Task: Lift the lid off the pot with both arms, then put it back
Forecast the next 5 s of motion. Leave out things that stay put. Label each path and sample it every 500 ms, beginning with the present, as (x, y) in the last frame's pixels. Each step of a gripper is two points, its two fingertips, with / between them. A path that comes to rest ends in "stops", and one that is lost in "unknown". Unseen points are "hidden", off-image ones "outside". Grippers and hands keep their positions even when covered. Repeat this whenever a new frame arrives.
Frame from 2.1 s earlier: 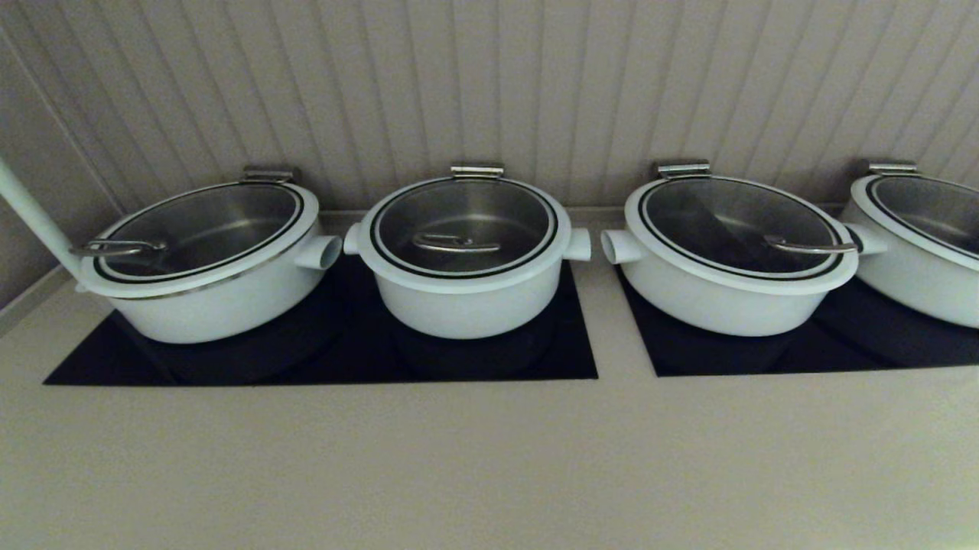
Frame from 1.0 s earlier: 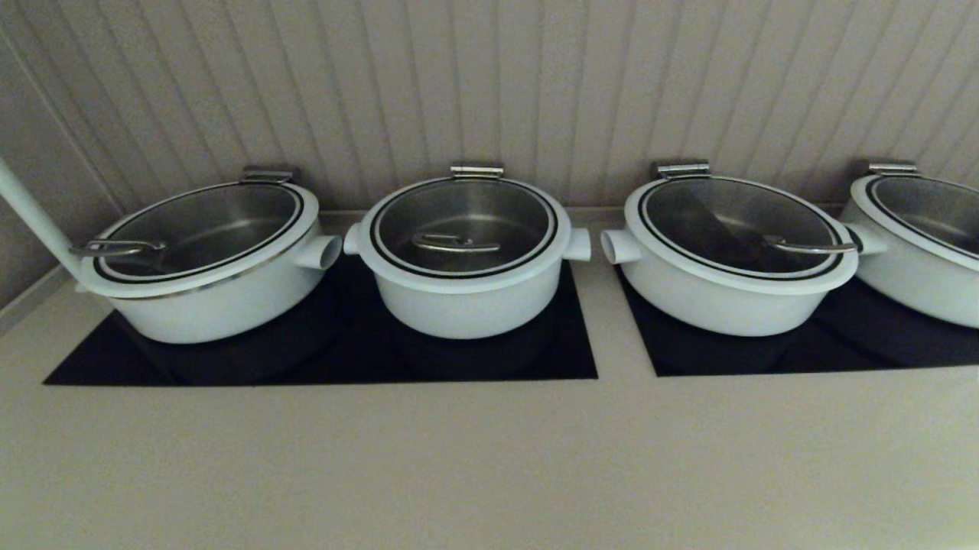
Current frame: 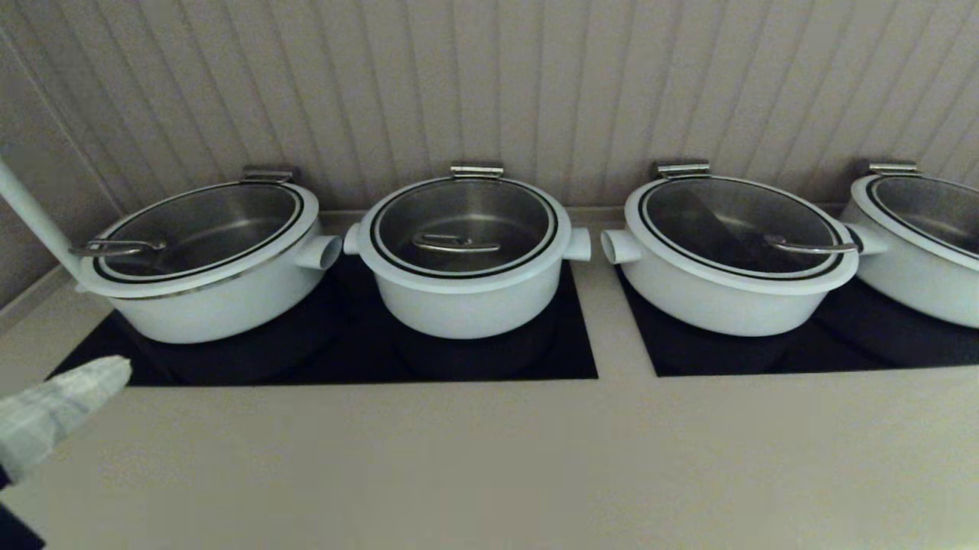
robot's left gripper: (124, 358)/(127, 359) (293, 307)/(296, 308) (383, 295)/(385, 296) (435, 297)/(437, 298) (444, 296)/(446, 297) (449, 298)/(451, 298) (452, 299)/(454, 300) (451, 302)/(453, 303) (450, 302)/(452, 303) (452, 288)/(454, 289) (456, 289)/(458, 289)

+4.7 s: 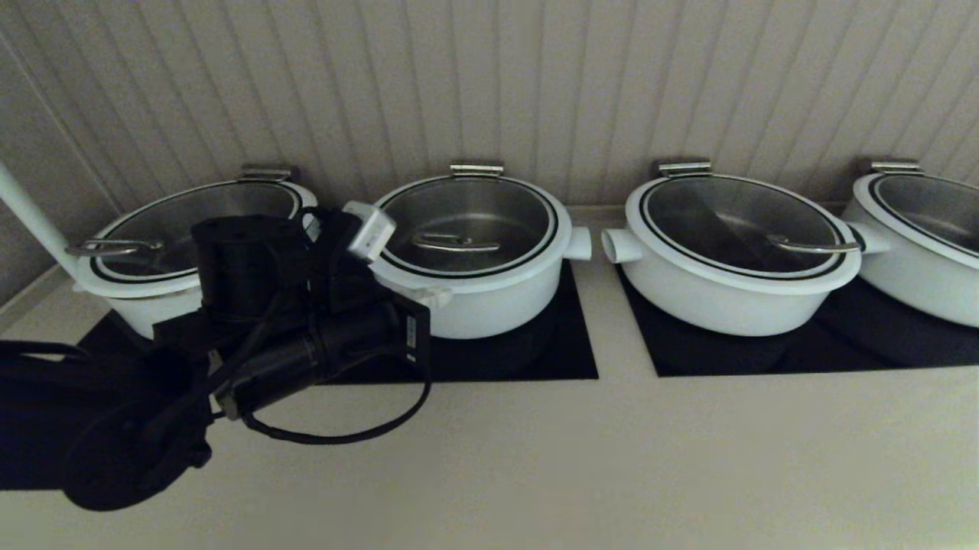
robot's left gripper: (453, 288)/(455, 289) (456, 287)/(458, 287) (455, 281)/(457, 282) (454, 266)/(456, 267) (456, 273)/(458, 273) (465, 268)/(467, 269) (458, 253)/(460, 253) (454, 239)/(456, 239) (450, 227)/(452, 228) (455, 217)/(457, 217) (458, 206)/(461, 207)

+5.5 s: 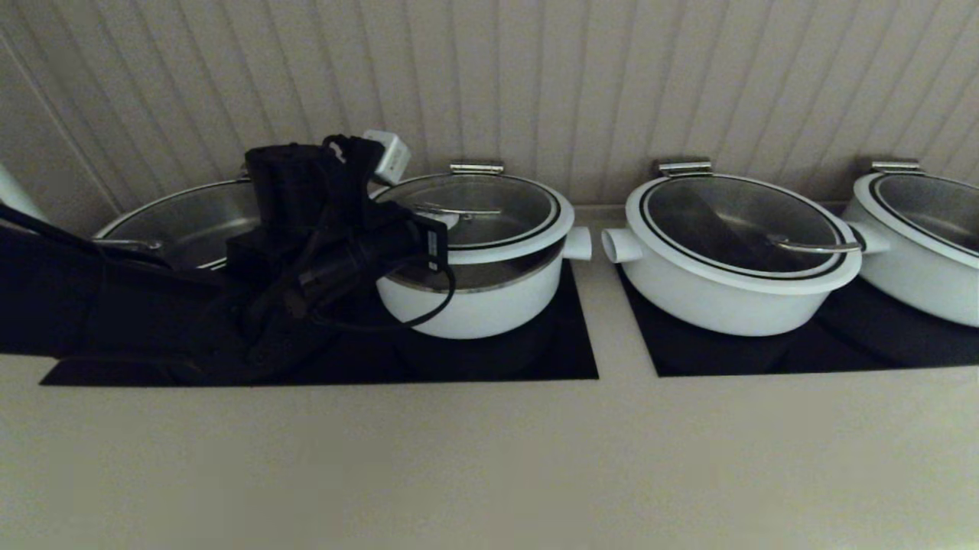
robot's right gripper: outside outside (859, 431)/(858, 427) (712, 406)/(711, 403) (634, 384)/(633, 381) (596, 331)/(597, 329) (570, 291)/(571, 289) (543, 289)/(545, 287) (533, 271)/(535, 270) (525, 254)/(527, 253) (521, 247)/(523, 246)

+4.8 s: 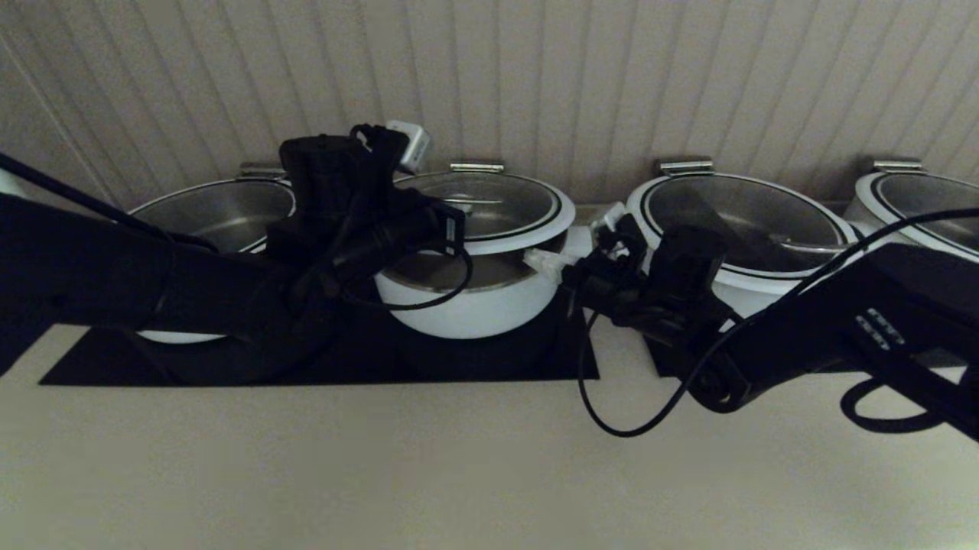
robot's left gripper: (471, 192)/(473, 193) (469, 198)/(471, 199) (464, 210)/(466, 211) (456, 207)/(458, 208) (428, 206)/(430, 206) (406, 216)/(408, 217) (392, 221)/(395, 222) (380, 240)/(382, 241) (398, 282)/(400, 283) (433, 302)/(435, 303) (441, 276)/(443, 277)
robot's right gripper: (522, 251)/(524, 249) (523, 234)/(524, 233) (523, 224)/(525, 223) (524, 221)/(525, 220) stops

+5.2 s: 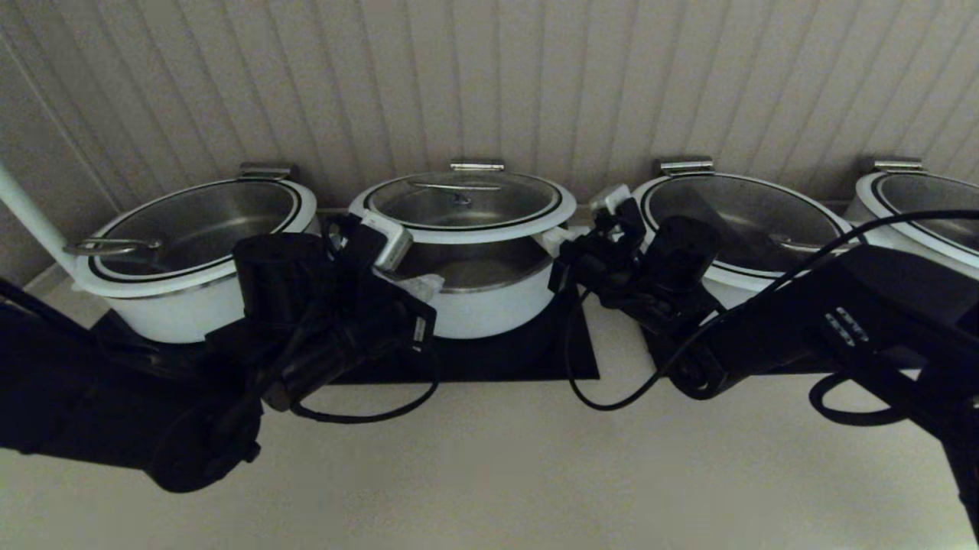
robot's left gripper: (442, 276)/(444, 277) (439, 258)/(441, 259) (437, 244)/(439, 245) (436, 243)/(438, 244) (436, 235)/(438, 236) (430, 227)/(432, 228) (429, 227)/(431, 228) (429, 228)/(431, 229) (429, 229)/(431, 230) stops
robot's right gripper: (527, 216)/(529, 215) (530, 219)/(532, 218) (529, 224)/(531, 223) (531, 228)/(533, 227) (536, 238)/(538, 236) (545, 259)/(547, 258) (575, 276)/(577, 275) (668, 296)/(670, 295) (780, 338)/(784, 337) outside outside

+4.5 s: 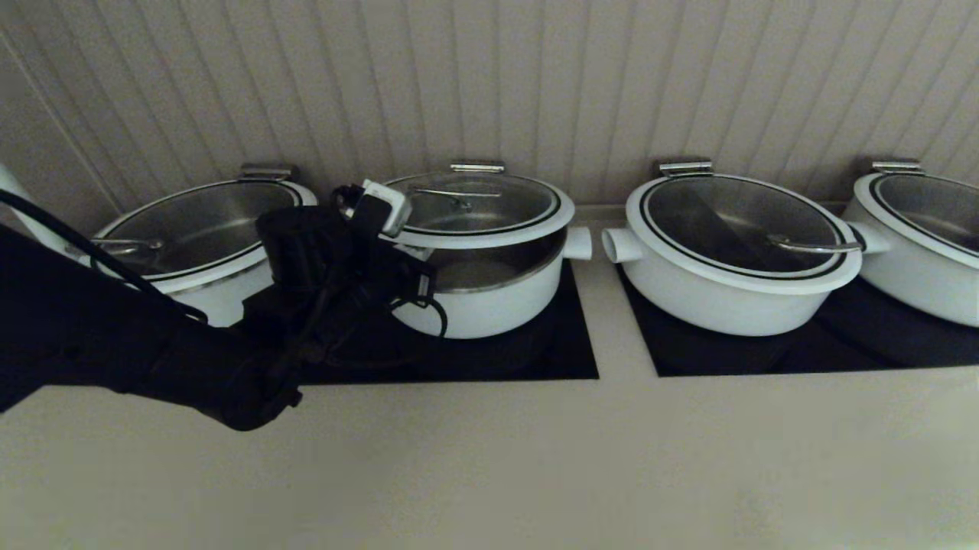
glass pot lid with white rim: (463, 209) (463, 209) (463, 209) (463, 209) (463, 207) (463, 204) (462, 197) (462, 178) (462, 165) stops
robot's left gripper: (432, 235)/(434, 236) (432, 236)/(434, 237) (434, 236)/(436, 237) (434, 236)/(436, 237) (433, 233)/(435, 234) (436, 229)/(438, 229) (429, 215)/(431, 216) (416, 189)/(419, 189) (414, 164)/(416, 165) (411, 132)/(413, 133) (402, 89)/(405, 90)

